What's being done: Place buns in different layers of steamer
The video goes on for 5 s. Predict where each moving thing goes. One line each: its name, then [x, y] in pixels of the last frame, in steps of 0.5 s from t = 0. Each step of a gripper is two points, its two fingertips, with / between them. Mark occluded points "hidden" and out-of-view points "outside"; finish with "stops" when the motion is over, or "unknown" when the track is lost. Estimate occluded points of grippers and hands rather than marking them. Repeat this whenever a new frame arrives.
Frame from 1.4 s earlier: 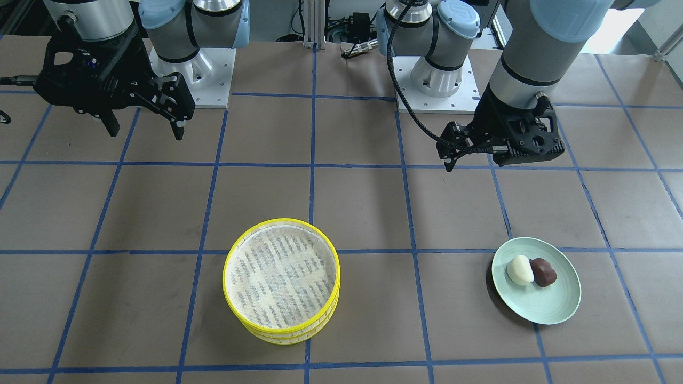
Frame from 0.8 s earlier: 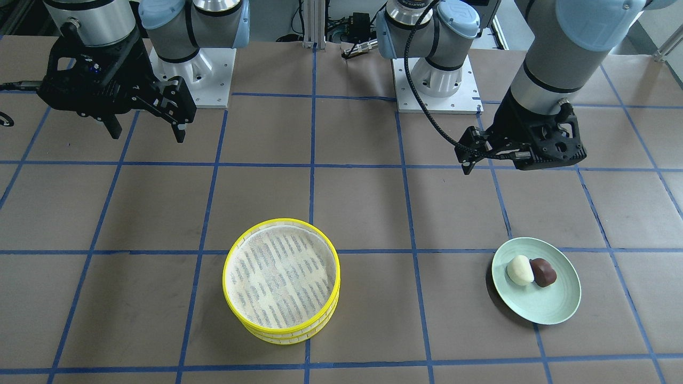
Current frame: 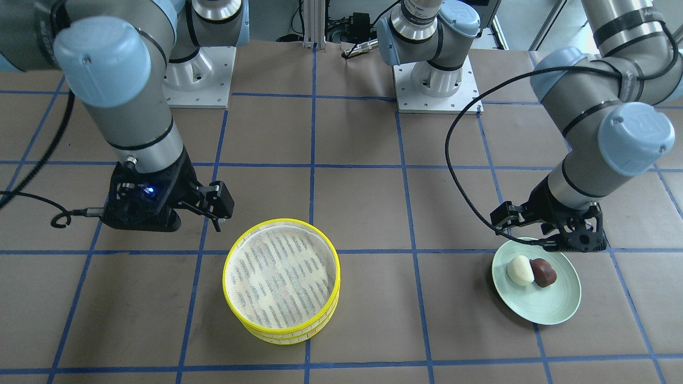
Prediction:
yellow-rimmed upper steamer layer: [282, 278] [282, 278] [282, 278] [282, 278] [282, 278] [281, 277] [276, 274] [272, 270] [228, 257] [171, 242] [113, 227]
white bun: [520, 270] [520, 270] [520, 270] [520, 270] [520, 270] [520, 270] hidden hidden hidden hidden [461, 260]
robot's left gripper: [541, 228]/[498, 229] [537, 259]/[496, 253] [546, 266]/[507, 259] [545, 272]/[512, 266] [543, 276]/[511, 271] [536, 280]/[505, 273] [534, 280]/[505, 273] [529, 279]/[509, 275] [528, 276]/[524, 275] [534, 269]/[530, 268] [466, 262]/[462, 262]
robot's right gripper: [216, 223]/[164, 220] [244, 265]/[197, 260] [254, 275]/[210, 270] [256, 275]/[214, 271] [250, 275]/[222, 272] [248, 275]/[225, 272] [236, 273]/[230, 272] [225, 265]/[221, 264] [174, 240]/[169, 240] [102, 227]/[98, 227] [54, 225]/[49, 225]

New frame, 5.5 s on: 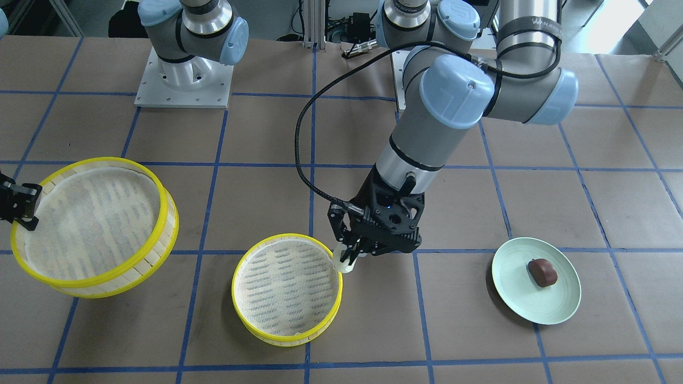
yellow-rimmed upper steamer layer: [95, 227] [95, 228] [95, 228] [95, 228] [111, 233] [149, 244] [211, 263] [272, 282] [276, 283] stops
white bun: [344, 258] [325, 273] [307, 288] [289, 303] [266, 304] [255, 305] hidden hidden hidden hidden hidden
robot's left gripper: [350, 261]/[346, 260] [308, 283]/[305, 281] [300, 283]/[297, 282] [310, 287]/[287, 278] [396, 279]/[348, 271] [514, 260]/[470, 265] [561, 239]/[523, 247] [559, 246]/[525, 255] [557, 257]/[523, 266] [552, 262]/[521, 271] [545, 265]/[522, 272]
robot's right gripper: [35, 225]/[30, 225] [33, 226]/[28, 227] [34, 227]/[29, 227] [35, 227]/[30, 227] [38, 225]/[34, 225] [95, 231]/[91, 230] [178, 250]/[174, 249] [219, 263]/[215, 262] [231, 266]/[227, 265] stops

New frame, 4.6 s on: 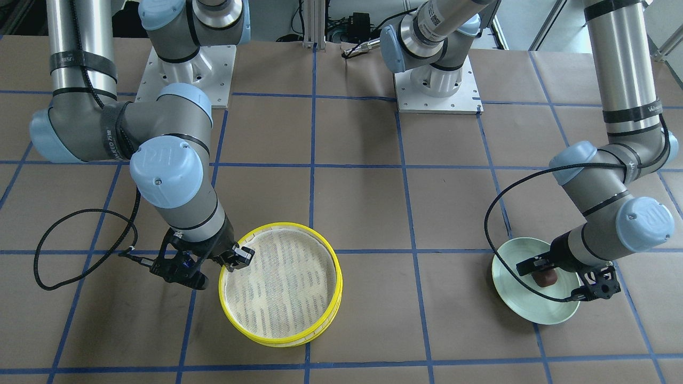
brown bun: [543, 272] [549, 269] [554, 265] [551, 263] [538, 261] [525, 259] [524, 260] [523, 260] [491, 260] [427, 260] [371, 262]
robot's left gripper: [551, 263]/[520, 272] [542, 267]/[526, 271] [548, 260]/[541, 262] [541, 255]/[535, 256] [522, 250]/[517, 251] [520, 251]/[514, 252] [518, 252]/[513, 252] [518, 252]/[513, 253] [505, 254]/[500, 255] [425, 254]/[419, 254] [331, 242]/[325, 241]
robot's right gripper: [232, 265]/[228, 264] [232, 265]/[229, 264] [233, 264]/[229, 262] [233, 262]/[230, 261] [234, 262]/[230, 261] [234, 262]/[231, 260] [249, 266]/[221, 256] [232, 258]/[200, 250] [159, 213]/[122, 208] [123, 184]/[81, 179] [124, 182]/[80, 177]

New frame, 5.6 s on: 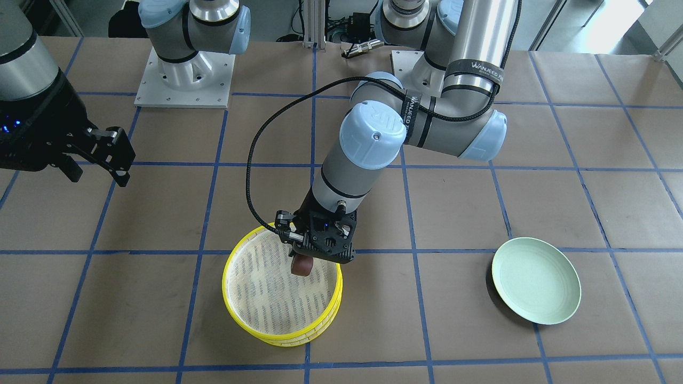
brown bun: [302, 263] [312, 273] [245, 295] [248, 298] stops
robot's left gripper: [304, 257]/[292, 254] [320, 259]/[279, 249] [324, 256]/[278, 246] [406, 251]/[357, 247] [492, 210]/[444, 213] [513, 168]/[465, 173] [510, 159]/[463, 165] [509, 157]/[461, 163] [506, 157]/[459, 163] stops
robot's right gripper: [125, 182]/[81, 178] [124, 182]/[80, 178] [121, 178]/[77, 174] [120, 173]/[74, 168] [120, 172]/[75, 168] [122, 174]/[78, 169] [122, 172]/[78, 167] [119, 163]/[73, 159] stops

